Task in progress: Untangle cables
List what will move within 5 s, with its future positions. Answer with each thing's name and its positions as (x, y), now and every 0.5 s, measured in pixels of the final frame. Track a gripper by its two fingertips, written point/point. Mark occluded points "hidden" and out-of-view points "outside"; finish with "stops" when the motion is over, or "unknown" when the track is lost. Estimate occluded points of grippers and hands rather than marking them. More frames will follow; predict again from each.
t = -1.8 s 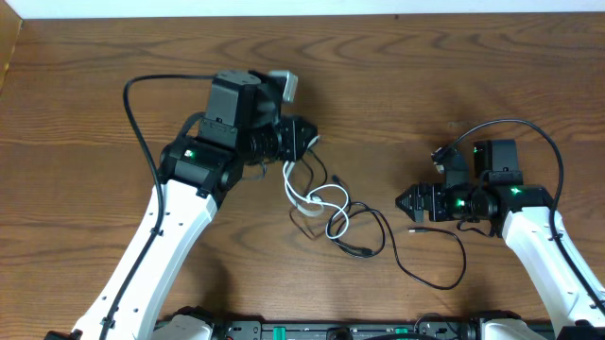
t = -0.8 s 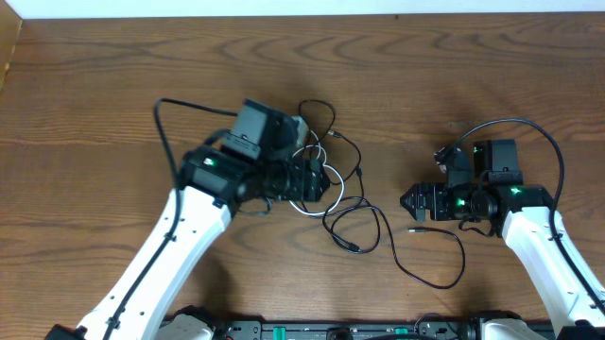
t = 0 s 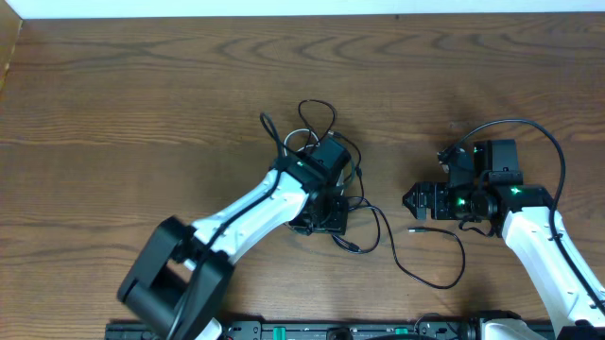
long black cable: (391, 240) (391, 240) (391, 240) (391, 241) (391, 243) (391, 244) (391, 244) (391, 244) (388, 242) (383, 241) (379, 239)
robot's left gripper: (323, 228)/(346, 230) (321, 228)/(340, 229) (319, 230)/(332, 230) (329, 233)/(339, 234) (331, 232)/(332, 232) (328, 170)/(334, 170) (330, 216)/(340, 218) (329, 234)/(339, 236) (322, 231)/(332, 232) (317, 226)/(327, 228) (319, 220)/(320, 221)

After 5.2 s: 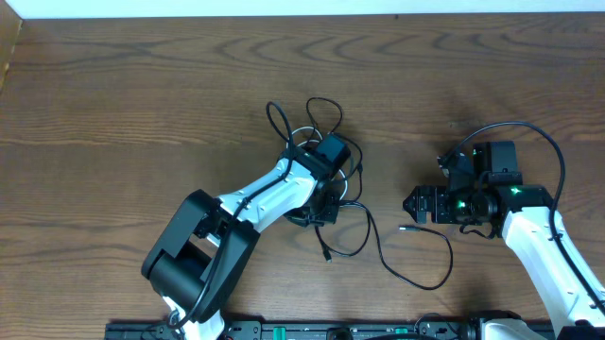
long black cable: (378, 237) (372, 226) (361, 195) (364, 191) (369, 185) (365, 185) (361, 185) (359, 185) (358, 185) (357, 184) (411, 119)
thin black cable: (334, 157) (337, 155) (336, 149) (337, 150) (339, 146) (338, 148) (337, 150) (336, 152) (336, 156) (336, 159) (357, 147)
white cable: (316, 170) (316, 170) (318, 168) (328, 170) (341, 177) (341, 181) (340, 185) (340, 189) (342, 192) (344, 195) (378, 173)
robot's left gripper: (317, 223)/(318, 223) (318, 185)/(320, 185) (315, 148)/(316, 148) (345, 144)/(347, 144) (349, 134)/(350, 135) (347, 128)/(348, 129) (346, 128)/(347, 129) (323, 127)/(326, 128) (289, 147)/(316, 148) (287, 164)/(316, 163) (287, 169)/(316, 167)
robot's right gripper: (405, 204)/(442, 206) (406, 204)/(443, 206) (399, 205)/(435, 203) (377, 198)/(408, 184) (362, 181)/(393, 164) (355, 179)/(385, 161) (343, 187)/(358, 167) (352, 197)/(352, 197) (349, 191)/(349, 191) (354, 151)/(354, 151) (444, 50)/(444, 50)

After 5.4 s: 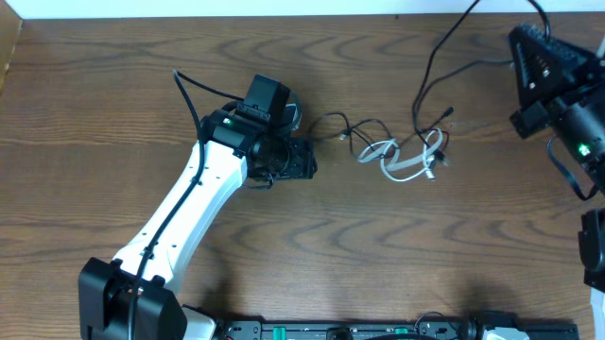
long black cable: (454, 66) (419, 70) (396, 71) (385, 77) (412, 102) (463, 137) (499, 168) (482, 158) (490, 154) (496, 150) (496, 150)
thin black cable: (373, 137) (389, 144) (392, 151) (383, 170) (371, 176) (370, 179) (361, 173) (357, 170) stops
white cable: (405, 156) (402, 164) (388, 170) (365, 177) (345, 183) (357, 191) (361, 197) stops
robot's left gripper: (287, 169)/(316, 167) (328, 158)/(357, 164) (373, 128)/(403, 143) (354, 118)/(389, 125) (323, 151)/(360, 155) (313, 163)/(350, 168) (311, 168)/(347, 173) (292, 174)/(329, 179) (282, 174)/(320, 177) stops
robot's right gripper: (512, 37)/(512, 37) (461, 12)/(461, 12) (418, 23)/(418, 23) (423, 33)/(423, 33) outside (523, 61)/(523, 61) (550, 72)/(550, 72) (577, 94)/(577, 94) (581, 109)/(597, 118) (548, 109)/(577, 122) (545, 112)/(562, 119)

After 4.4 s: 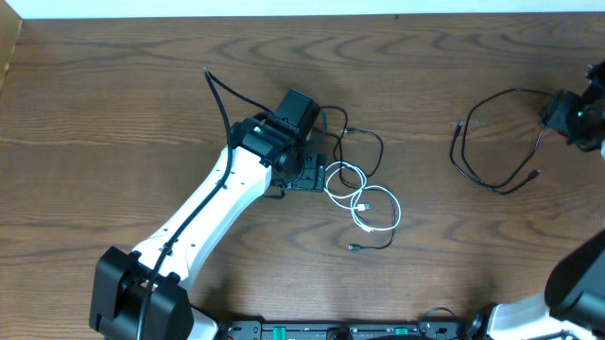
long black cable: (496, 150) (496, 150) (526, 154) (578, 172) hidden hidden (600, 181) (597, 184) (597, 184) (597, 184) hidden
thin black cable: (355, 168) (355, 168) (355, 168) (355, 168) (355, 168) (355, 168) (355, 168) (355, 169) (350, 165) (352, 160) (376, 163)
white cable: (360, 196) (360, 196) (360, 196) (360, 196) (360, 196) (359, 196) (359, 196) (359, 196) (357, 194) (359, 190) (370, 187)
robot's left gripper: (281, 176)/(319, 179) (281, 177)/(318, 180) (281, 176)/(318, 180) (281, 176)/(318, 180) (279, 177)/(317, 180) (243, 172)/(285, 170) (240, 176)/(280, 167) (239, 182)/(279, 173) stops
robot's right gripper: (546, 109)/(575, 123) (547, 106)/(570, 116) (572, 131)/(572, 131) outside (550, 93)/(571, 107) (468, 131)/(493, 142) (391, 184)/(418, 175) (376, 208)/(393, 198) (367, 205)/(367, 205) (360, 144)/(360, 144) (417, 64)/(417, 64)

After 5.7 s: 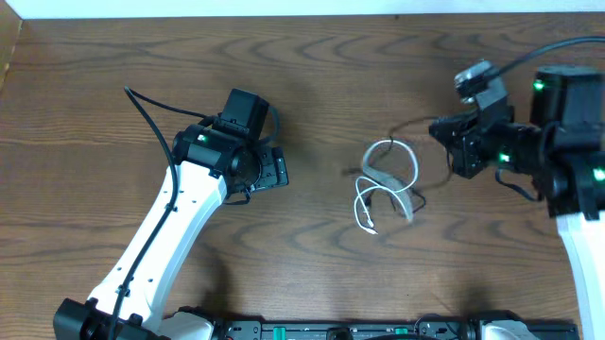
thin black cable: (408, 167) (431, 152) (475, 69) (518, 94) (561, 118) (570, 159) (568, 162) stops
white cable: (386, 184) (401, 161) (410, 162) (410, 167) (409, 171) (409, 171) (409, 171) (409, 171) (409, 171) (409, 171) (393, 172)
robot's right gripper: (433, 131)/(433, 131) (510, 65)/(510, 65) (570, 4)/(570, 4) outside outside outside outside (514, 96)/(540, 106) (397, 151)/(419, 146) (359, 156)/(369, 154) (343, 163)/(343, 163)

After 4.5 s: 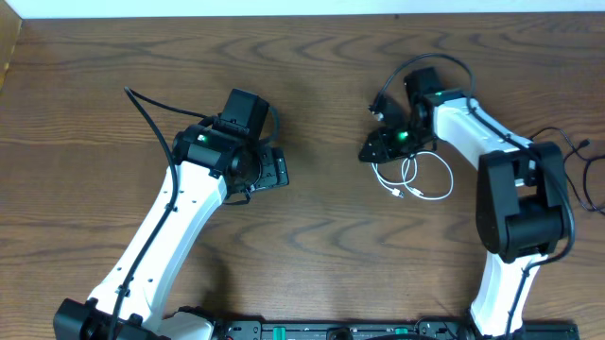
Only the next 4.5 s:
white cable: (409, 171) (393, 172) (370, 122) (369, 25) (502, 114) (588, 137) (594, 149) stops
robot's left gripper: (238, 182)/(280, 174) (238, 182)/(280, 174) (238, 182)/(280, 174) (238, 182)/(280, 174) (239, 182)/(280, 174) (238, 184)/(279, 175) (238, 184)/(279, 176) (246, 155)/(287, 151) (187, 203)/(229, 191) (186, 213)/(228, 202)
robot's right gripper: (359, 156)/(369, 154) (343, 163)/(343, 163) (333, 154)/(333, 154) (393, 41)/(393, 41) (527, 5)/(527, 5) outside outside (455, 83)/(496, 88) (431, 153)/(477, 157) (438, 173)/(487, 174)

